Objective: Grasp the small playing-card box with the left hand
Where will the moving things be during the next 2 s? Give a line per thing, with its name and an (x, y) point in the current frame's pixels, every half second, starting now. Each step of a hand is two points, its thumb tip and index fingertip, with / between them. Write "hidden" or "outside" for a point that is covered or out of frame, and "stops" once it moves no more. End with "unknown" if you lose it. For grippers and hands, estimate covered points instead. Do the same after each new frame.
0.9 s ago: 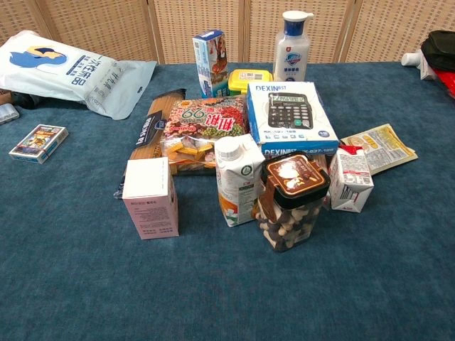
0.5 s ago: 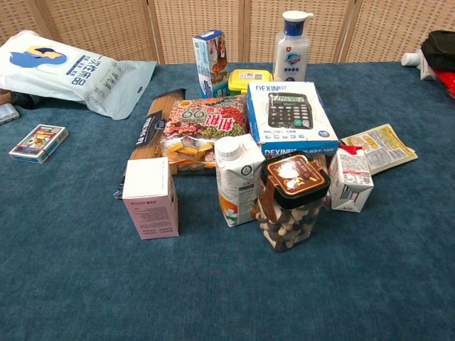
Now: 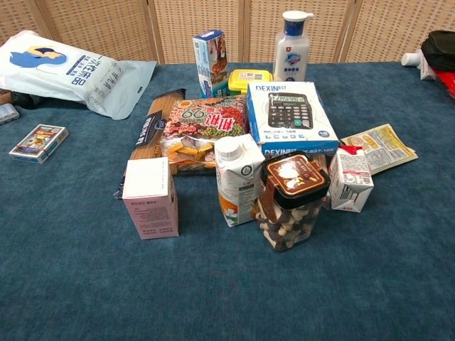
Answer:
small colorful playing-card box: (39, 143) (39, 143) (39, 143) (36, 144) (26, 72)
five-fingered robot hand: outside (7, 166)/(48, 106) (28, 168)/(67, 111) (30, 167)/(58, 127) (21, 100)/(44, 50)

